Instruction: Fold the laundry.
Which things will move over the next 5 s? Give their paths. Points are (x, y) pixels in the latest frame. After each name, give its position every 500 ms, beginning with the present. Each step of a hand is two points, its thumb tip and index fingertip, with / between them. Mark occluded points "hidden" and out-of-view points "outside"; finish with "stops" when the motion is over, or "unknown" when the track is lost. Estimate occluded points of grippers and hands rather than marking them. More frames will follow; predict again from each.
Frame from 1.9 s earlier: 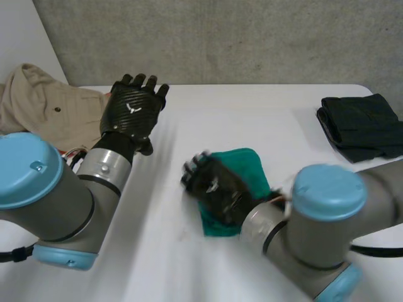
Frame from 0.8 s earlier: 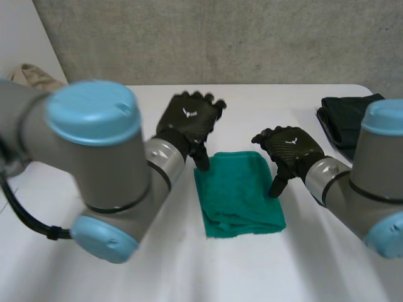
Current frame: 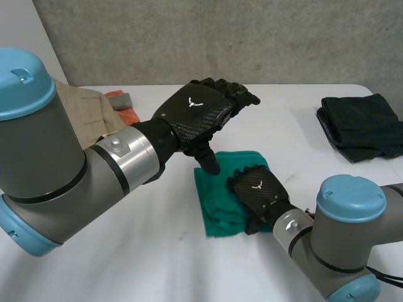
green towel: (237, 194) (234, 184) (304, 148) (375, 111) stops
khaki shorts: (64, 116) (64, 116) (64, 116) (64, 116) (64, 116) (64, 116) (64, 116) (83, 117) (107, 118) (131, 119) (153, 133)
left robot hand: (216, 172)/(259, 102) (215, 172)/(258, 103) (209, 166)/(250, 95) (203, 160)/(242, 87) (204, 160)/(243, 87) (196, 137)/(229, 61) (92, 132)/(107, 85) (104, 138)/(117, 100) (145, 145)/(160, 112) (187, 153)/(204, 125) (184, 152)/(200, 127)
right robot hand: (249, 232)/(229, 182) (249, 207)/(230, 174) (320, 170)/(305, 137) (392, 132)/(380, 101) outside outside (282, 194)/(254, 143) (290, 191)/(264, 139) (300, 187)/(276, 135) (310, 183)/(288, 130) (294, 177)/(278, 130)

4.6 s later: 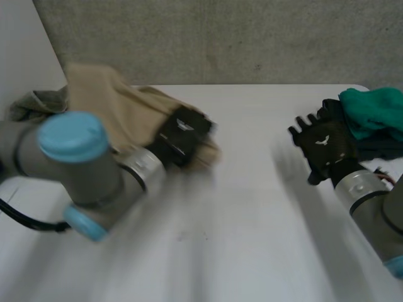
khaki shorts: (135, 120) (157, 137) (179, 154) (200, 171) (213, 49) (209, 125) (208, 159) (206, 193) (205, 220) (204, 216) (203, 211)
left robot hand: (195, 154)/(212, 128) (182, 151)/(197, 126) (168, 148)/(182, 125) (155, 145)/(166, 124) outside (153, 142)/(161, 112) (155, 151)/(166, 125) (156, 161)/(171, 138) (154, 170)/(170, 150) (137, 179)/(149, 154) (132, 191)/(147, 137)
right robot hand: (312, 182)/(290, 129) (290, 176)/(274, 131) (268, 169)/(258, 133) (246, 162)/(242, 135) outside (273, 130)/(260, 101) (281, 175)/(267, 148) (289, 219)/(274, 196) (297, 253)/(281, 231) (300, 240)/(281, 213) (288, 220)/(278, 193)

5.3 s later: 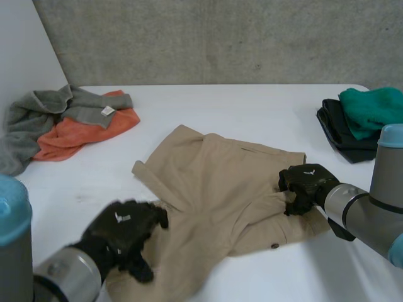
khaki shorts: (204, 207) (204, 207) (214, 192) (224, 176) (232, 164) (232, 164) (229, 163) (243, 167) (255, 172) (244, 173) (232, 174)
left robot hand: (149, 279)/(166, 226) (155, 296)/(168, 253) (163, 233)/(179, 186) (172, 170)/(189, 119) (178, 126)/(197, 75) (169, 125)/(187, 80) (164, 128)/(178, 74) (156, 137)/(168, 73) (158, 146)/(171, 80) (186, 165)/(199, 108) (213, 185)/(227, 136)
right robot hand: (288, 213)/(281, 188) (287, 212)/(282, 187) (295, 190)/(286, 156) (302, 168)/(291, 125) (307, 161)/(292, 111) (305, 193)/(288, 143) (307, 193)/(294, 157) (321, 167)/(308, 141) (322, 151)/(307, 124) (291, 167)/(279, 131) (261, 184)/(251, 138)

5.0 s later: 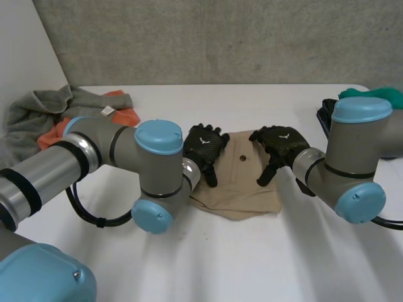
khaki shorts: (232, 174) (231, 173) (230, 173) (229, 170) (240, 149) (332, 73) (362, 81) (370, 107) stops
left robot hand: (213, 185)/(227, 136) (205, 173)/(224, 123) (206, 169)/(238, 107) (208, 165)/(249, 96) (204, 162)/(246, 90) (198, 157)/(240, 82) (195, 156)/(236, 80) (195, 154)/(235, 77) (188, 119)/(222, 33) (54, 125)/(60, 83) (43, 113)/(38, 77)
right robot hand: (261, 184)/(251, 138) (266, 170)/(253, 122) (253, 198)/(236, 146) (242, 205)/(226, 156) (253, 163)/(242, 127) (351, 74)/(342, 38) outside outside outside (266, 186)/(239, 131) (280, 197)/(254, 143)

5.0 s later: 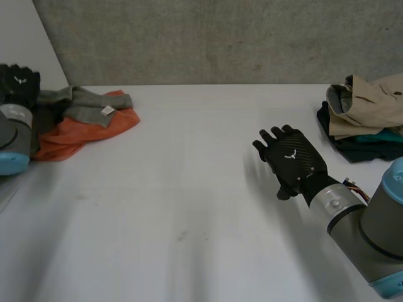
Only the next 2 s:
gray towel: (55, 121) (56, 120) (81, 117) (148, 126) (217, 184)
orange towel: (88, 129) (88, 129) (82, 126) (71, 120) (69, 121)
left robot hand: (43, 113)/(38, 77) (44, 124)/(41, 95) (84, 122)/(84, 93) (162, 109)/(170, 66) (161, 128)/(176, 64)
right robot hand: (280, 197)/(254, 143) (285, 197)/(260, 144) (293, 193)/(269, 140) (303, 187)/(282, 132) (306, 194)/(283, 139)

